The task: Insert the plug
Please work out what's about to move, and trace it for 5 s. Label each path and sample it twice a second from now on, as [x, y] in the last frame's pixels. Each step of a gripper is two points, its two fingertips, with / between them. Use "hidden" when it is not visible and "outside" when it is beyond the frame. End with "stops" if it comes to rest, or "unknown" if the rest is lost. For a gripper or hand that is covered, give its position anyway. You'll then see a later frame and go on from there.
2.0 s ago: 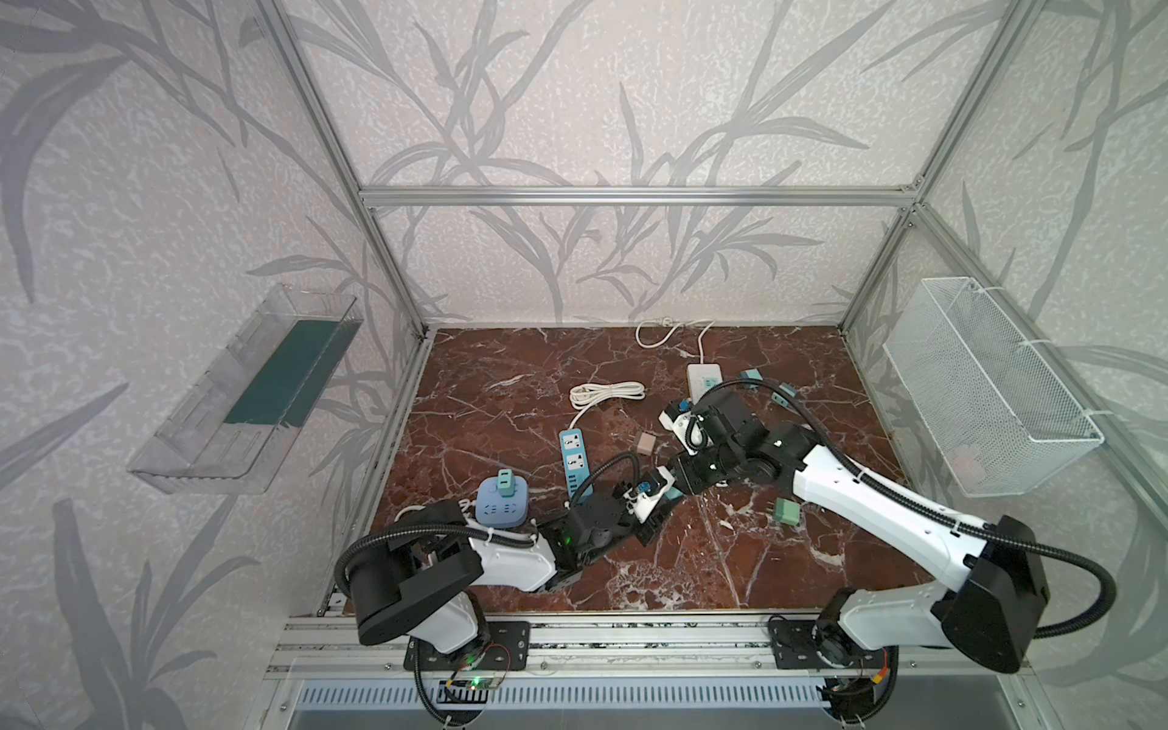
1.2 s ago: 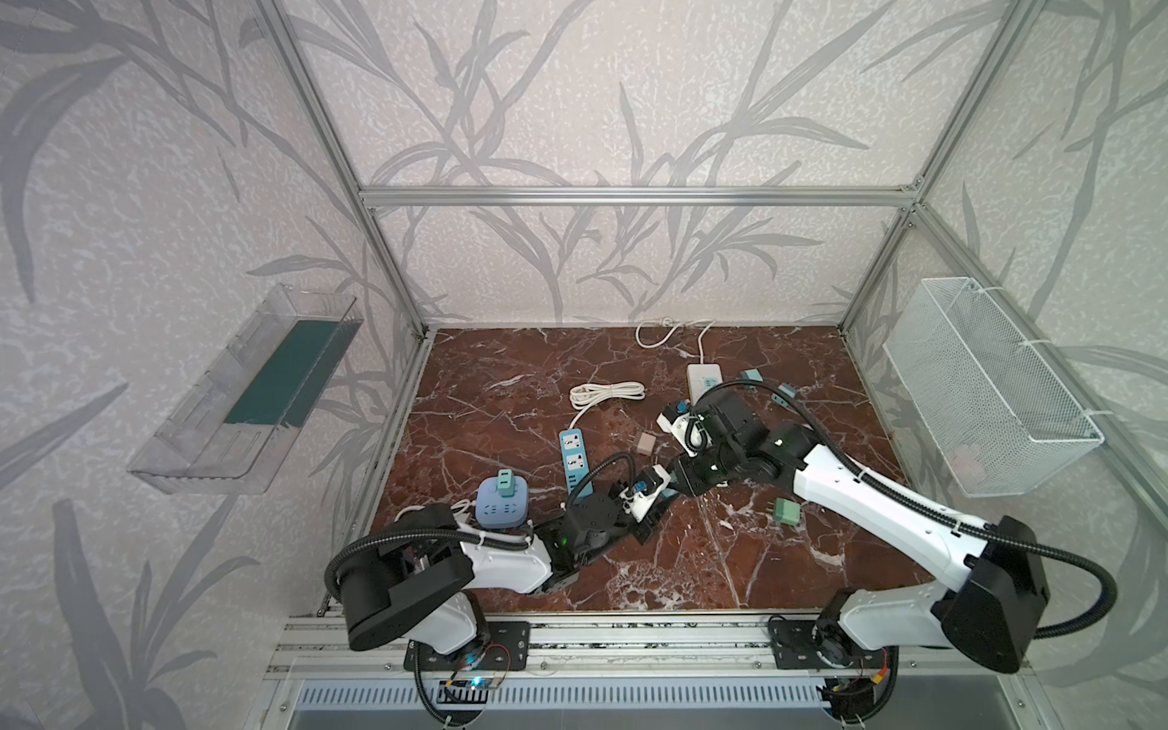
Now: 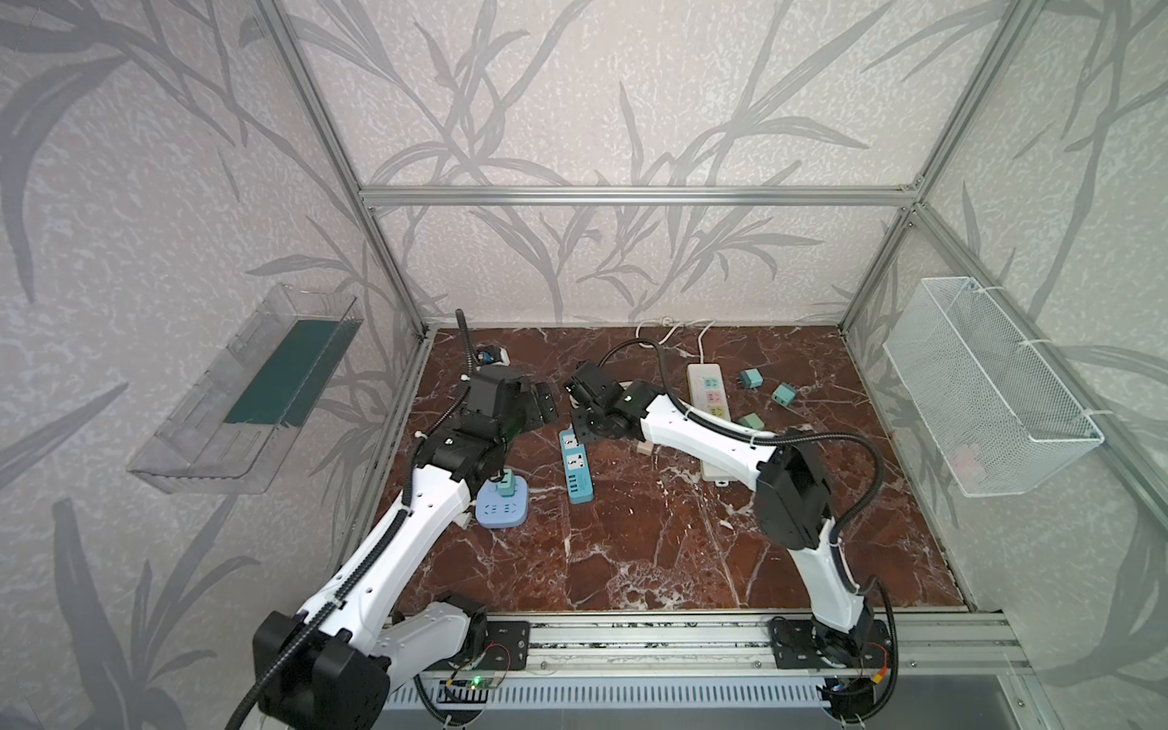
teal plug: [579, 431] [571, 434] [573, 436] [581, 442] [605, 456] stops
blue power strip: [577, 467] [577, 467] [579, 468] [589, 473] [614, 487] stops
robot's left gripper: [504, 404]/[548, 391] [502, 407]/[542, 391] [503, 407]/[542, 391] [502, 407]/[541, 391] [500, 407]/[538, 390] [501, 407]/[536, 390] [501, 405]/[536, 388] [500, 403]/[534, 385] [501, 401]/[532, 383] [521, 395]/[547, 381] [530, 383]/[554, 372]
robot's right gripper: [582, 424]/[592, 421] [567, 426]/[577, 424] [569, 427]/[579, 425] [574, 431]/[584, 429] [608, 453]/[617, 450] [604, 451]/[614, 448] [599, 437]/[622, 431] [614, 443]/[632, 438] [611, 439]/[633, 433] [631, 391]/[659, 385] [689, 425]/[719, 424]

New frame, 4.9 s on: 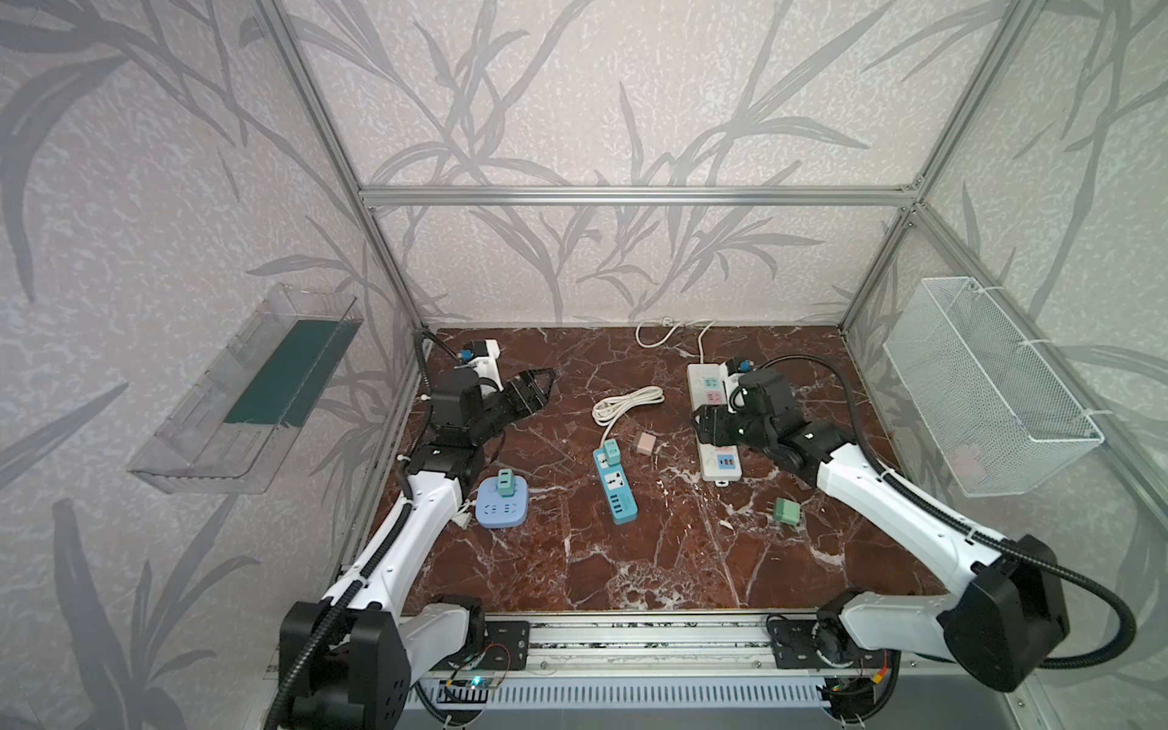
robot's left gripper: [529, 383]/[553, 372] [524, 384]/[552, 374] [511, 373]/[538, 365] [548, 396]/[576, 391] [551, 401]/[578, 394] [553, 395]/[580, 389] [567, 398]/[595, 398] [565, 396]/[595, 395] [580, 395]/[610, 396] [636, 399]/[665, 411] [648, 408]/[672, 426]
robot's right gripper: [689, 418]/[720, 416] [686, 432]/[715, 432] [690, 434]/[719, 434] [667, 440]/[697, 439] [624, 427]/[649, 423] [644, 454]/[665, 448] [673, 464]/[701, 452] [669, 473]/[695, 464] [663, 465]/[690, 456] [700, 449]/[731, 446] [711, 443]/[748, 445]

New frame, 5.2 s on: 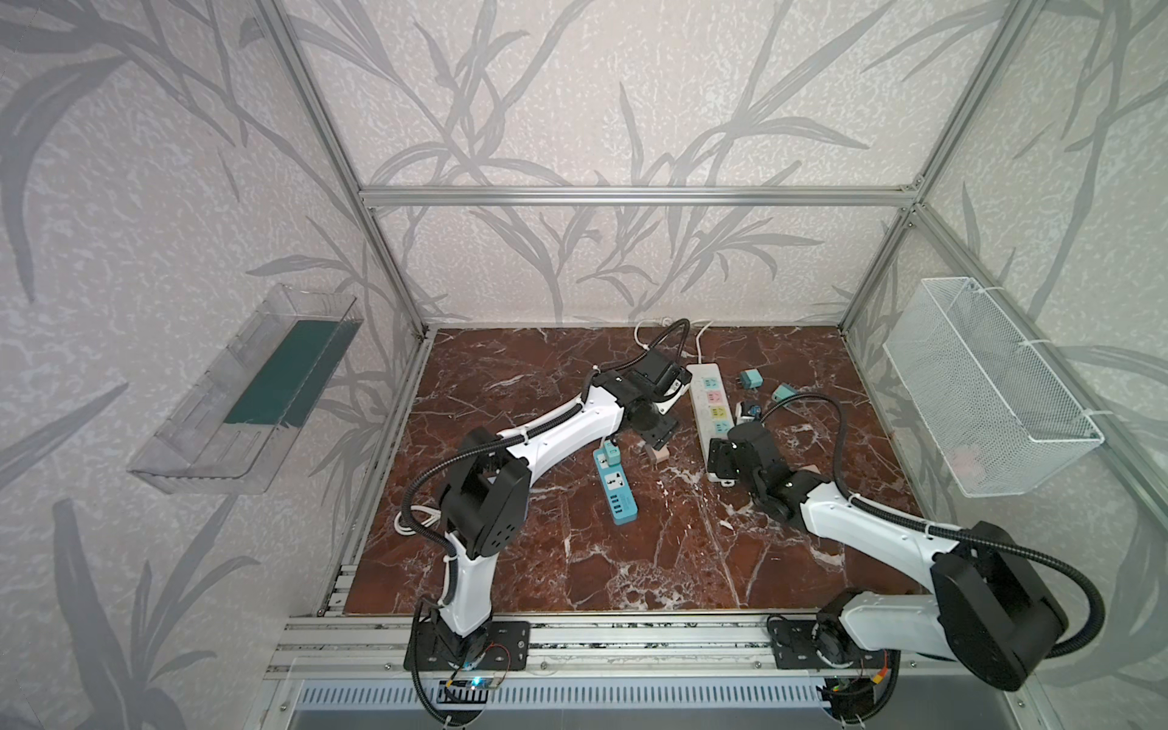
robot's left gripper: [648, 415]/[670, 436] [647, 448]/[664, 469] [650, 450]/[663, 466] [654, 448]/[664, 459] [640, 410]/[652, 423] [627, 427]/[638, 442] [643, 442]/[652, 458] [651, 448]/[659, 464] [649, 444]/[661, 466] [599, 379]/[641, 401] [522, 376]/[575, 368]
robot's right gripper: [713, 442]/[749, 445] [716, 443]/[751, 447] [715, 443]/[749, 447] [719, 438]/[753, 441] [721, 438]/[752, 441] [691, 443]/[707, 440] [663, 450]/[679, 442] [653, 457]/[661, 453] [655, 455]/[659, 452] [649, 453]/[656, 449] [631, 473]/[641, 469]

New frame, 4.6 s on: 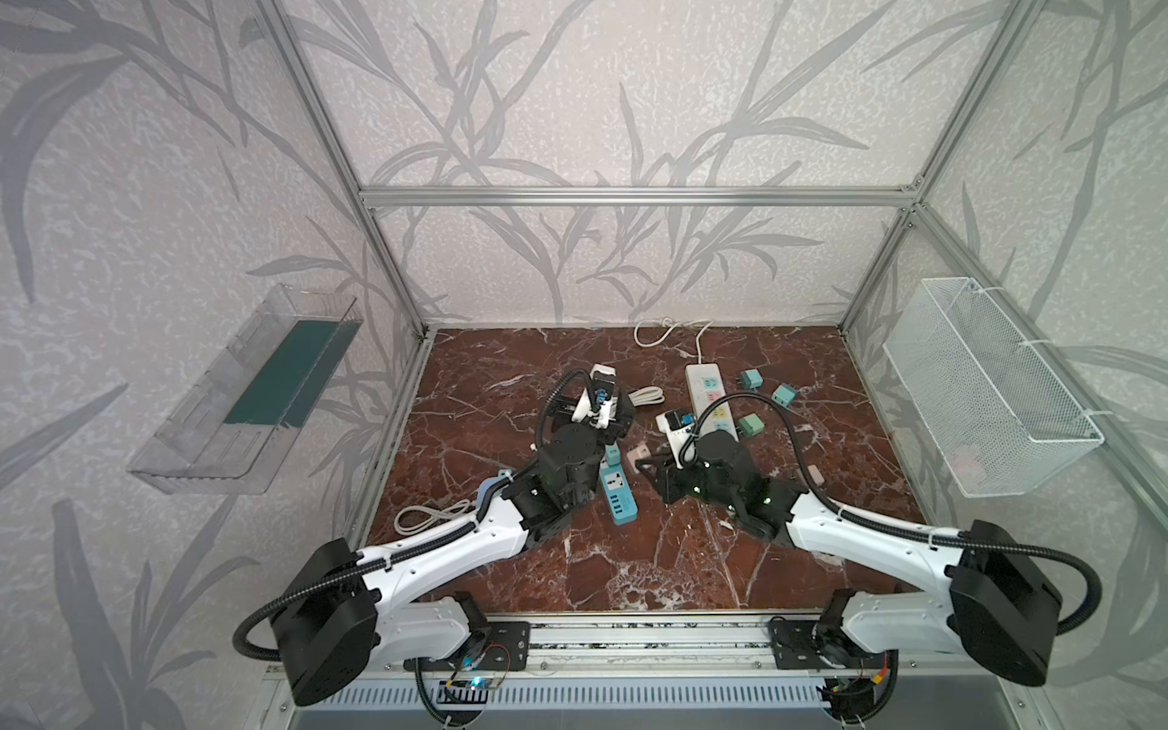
teal plug: [610, 453] [610, 453] [610, 453] [610, 453] hidden hidden hidden hidden [560, 416] stops
blue power strip: [615, 485] [615, 485] [615, 485] [615, 485] [615, 485] [612, 483] [599, 472] [580, 457] [569, 446] stops
robot's left gripper: [569, 371]/[620, 383] [518, 376]/[571, 366] [509, 376]/[561, 364] [508, 377]/[559, 364] [507, 377]/[558, 363] [507, 377]/[558, 363] [506, 377]/[557, 363] [498, 375]/[549, 360] stops
robot's right gripper: [638, 462]/[646, 458] [632, 474]/[642, 470] [622, 470]/[632, 466] [620, 475]/[629, 471] [617, 476]/[627, 472] [610, 475]/[620, 471] [599, 469]/[609, 465] [566, 437]/[576, 433] [560, 444]/[588, 433] [566, 429]/[591, 420] [569, 426]/[592, 419]

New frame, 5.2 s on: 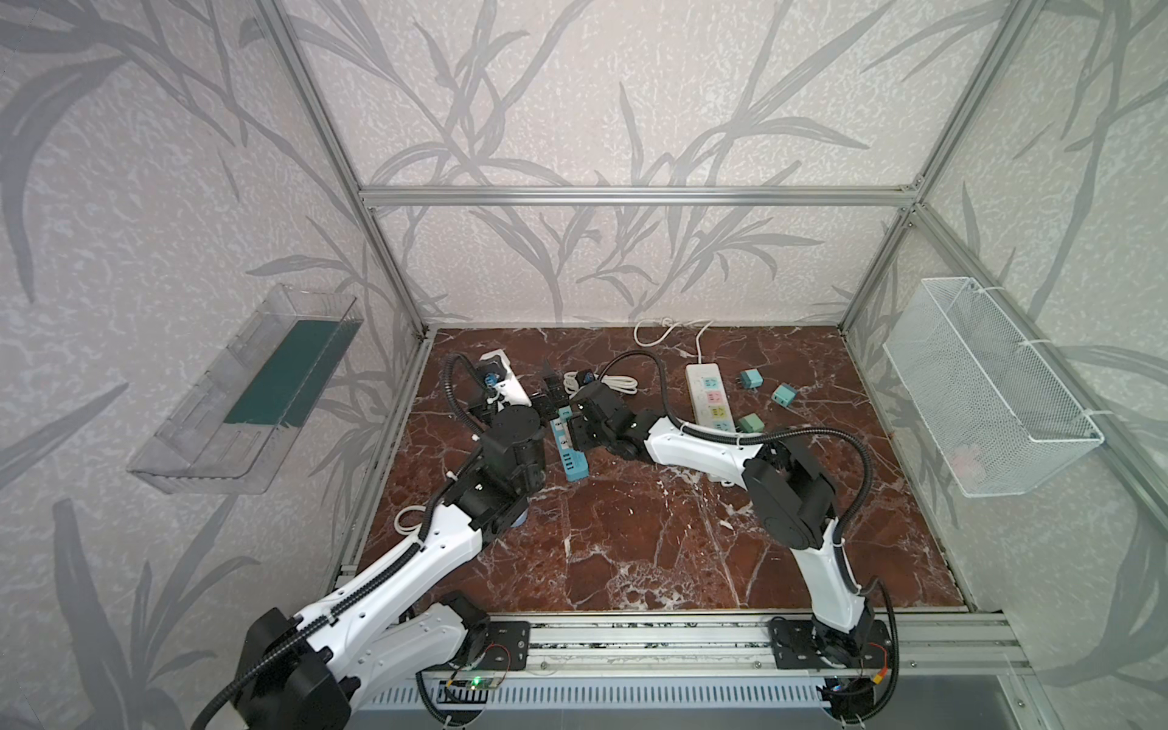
white power strip: [714, 423] [714, 423] [714, 423] [708, 427] [681, 446] stops
green plug: hidden hidden [787, 513] [787, 513] [787, 513] [787, 513] [786, 512] [778, 509] [745, 494] stops
robot's left gripper: [495, 376]/[545, 360] [526, 378]/[572, 367] [609, 395]/[650, 402] [613, 396]/[653, 405] [606, 392]/[648, 401] [593, 386]/[637, 394] [597, 389]/[639, 396] [604, 394]/[645, 401] [605, 394]/[646, 401] [642, 396]/[677, 412] [706, 453]/[728, 480]
robot's right gripper: [569, 427]/[593, 418] [652, 396]/[693, 383] [709, 461]/[751, 454] [702, 467]/[738, 461] [672, 488]/[706, 482] [671, 484]/[718, 481] [779, 496]/[823, 517] [767, 497]/[794, 510] [744, 486]/[760, 491] [731, 456]/[762, 461] [760, 445]/[791, 466]

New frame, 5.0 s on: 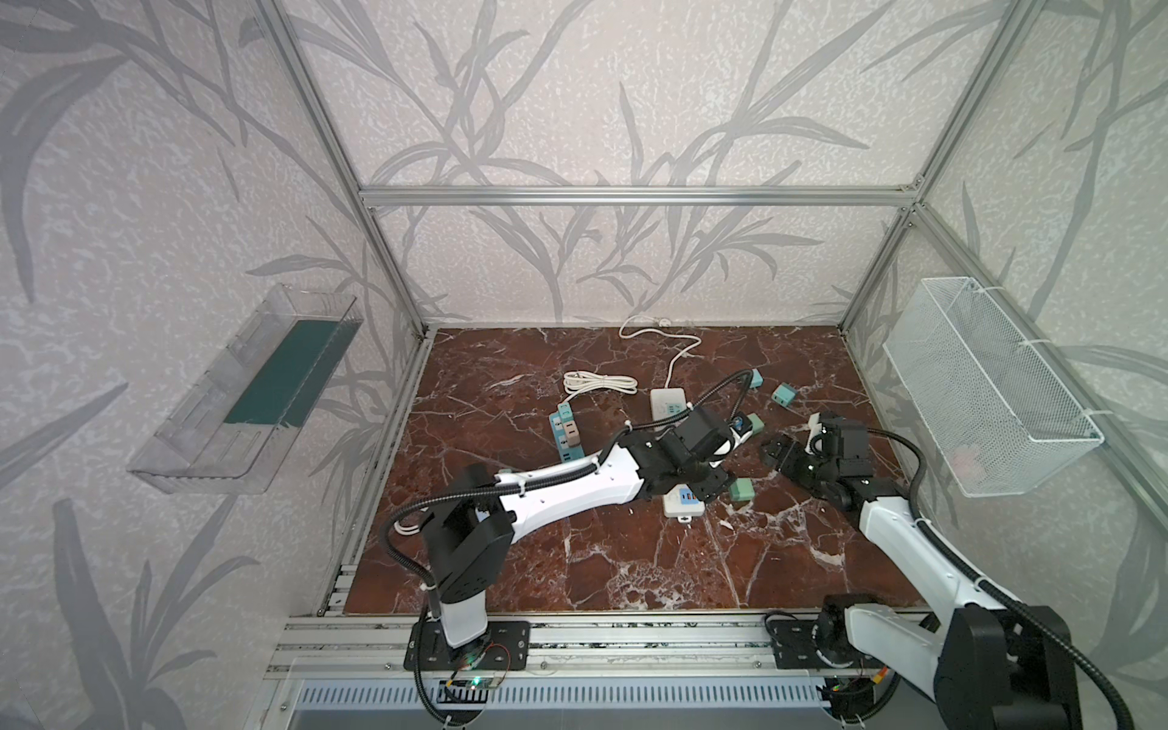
robot's left gripper: [710, 452]/[731, 479] [720, 466]/[735, 492] [721, 477]/[733, 507] [738, 479]/[749, 510] [741, 483]/[749, 508] [741, 486]/[748, 503] [742, 457]/[750, 475] [676, 444]/[687, 461] [671, 434]/[684, 451] [672, 434]/[684, 451] [665, 424]/[688, 454]
robot's right gripper: [759, 446]/[790, 467] [759, 447]/[789, 470] [772, 447]/[804, 472] [796, 455]/[823, 487] [795, 452]/[821, 484] [795, 451]/[820, 483] [793, 445]/[814, 469] [748, 423]/[758, 428] [689, 427]/[702, 423] [672, 437]/[682, 433] [673, 437]/[679, 435]

